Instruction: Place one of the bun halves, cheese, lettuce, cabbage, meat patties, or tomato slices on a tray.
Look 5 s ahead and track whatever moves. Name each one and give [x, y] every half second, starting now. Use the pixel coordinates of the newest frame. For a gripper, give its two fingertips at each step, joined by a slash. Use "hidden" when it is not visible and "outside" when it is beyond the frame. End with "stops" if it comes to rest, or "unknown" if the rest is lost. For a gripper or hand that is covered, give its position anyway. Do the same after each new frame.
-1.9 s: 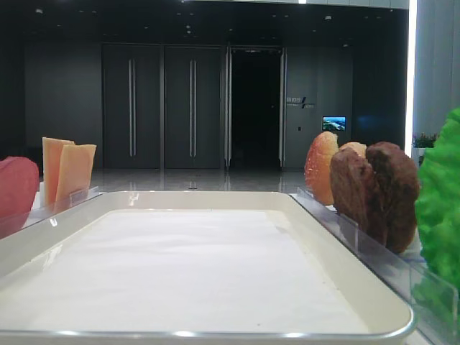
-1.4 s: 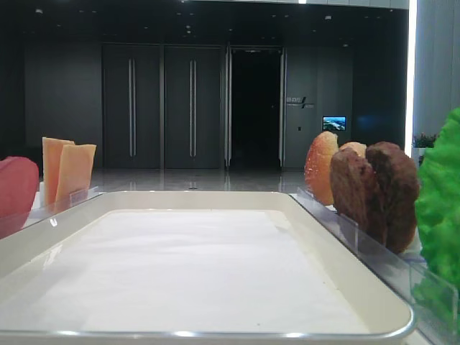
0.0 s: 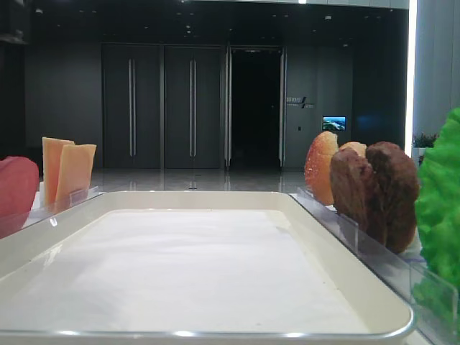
round bottom bun half: hidden hidden hidden hidden hidden [0, 141] [33, 120] [96, 150] [161, 186] [218, 222] [216, 233]
black robot gripper: outside outside outside outside outside outside [0, 86]/[22, 72] [59, 123]/[83, 107] [122, 163]/[151, 145] [177, 202]/[209, 182] [175, 211]/[207, 191]

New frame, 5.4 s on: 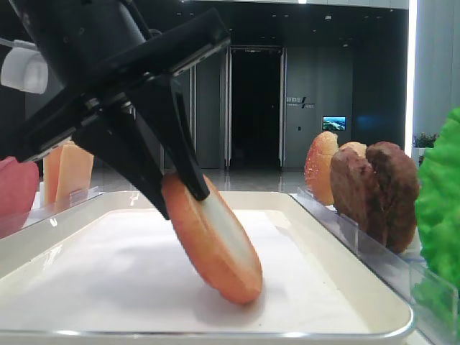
round bottom bun half: [213, 238] [201, 244] [189, 272] [184, 285] stops
black robot gripper: [169, 218]/[201, 198] [140, 236]/[225, 185] [100, 229]/[205, 177] [55, 185]/[151, 139] [8, 118]/[83, 81] outside outside outside outside outside outside

